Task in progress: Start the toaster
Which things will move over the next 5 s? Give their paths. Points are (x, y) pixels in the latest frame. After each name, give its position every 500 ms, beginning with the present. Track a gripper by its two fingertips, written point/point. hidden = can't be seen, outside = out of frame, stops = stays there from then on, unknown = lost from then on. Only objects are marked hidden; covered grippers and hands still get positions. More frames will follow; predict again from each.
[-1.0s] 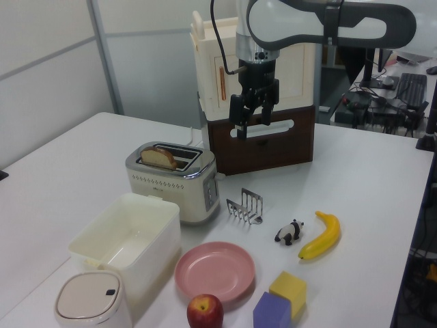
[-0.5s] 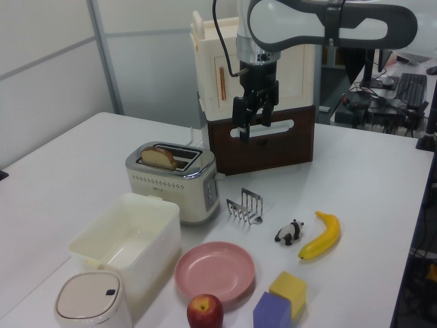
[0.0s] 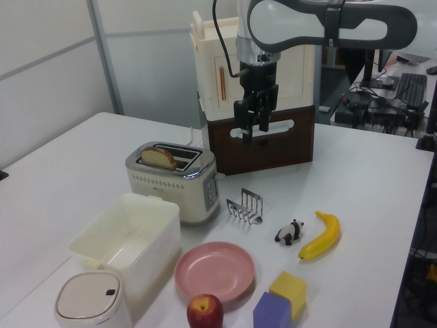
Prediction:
slice of bread: (159, 163) (159, 163) (159, 163) (159, 163) (159, 163) (159, 166) (160, 171) (160, 176) (160, 177) (160, 174) (158, 163)
toaster lever: (220, 176) (220, 176) (220, 176) (220, 176) (220, 176) (220, 180) (221, 186) (222, 192) (222, 193) (221, 189) (220, 175)
gripper: (263, 131)/(247, 142) (247, 138)/(247, 138) (230, 156)/(229, 156) (225, 165)/(225, 165) (223, 171)/(223, 172) (220, 175)/(219, 175) (220, 182)/(220, 182) (222, 188)/(221, 188) (222, 189)/(221, 189) (231, 180)/(219, 192) (241, 136)/(223, 153)

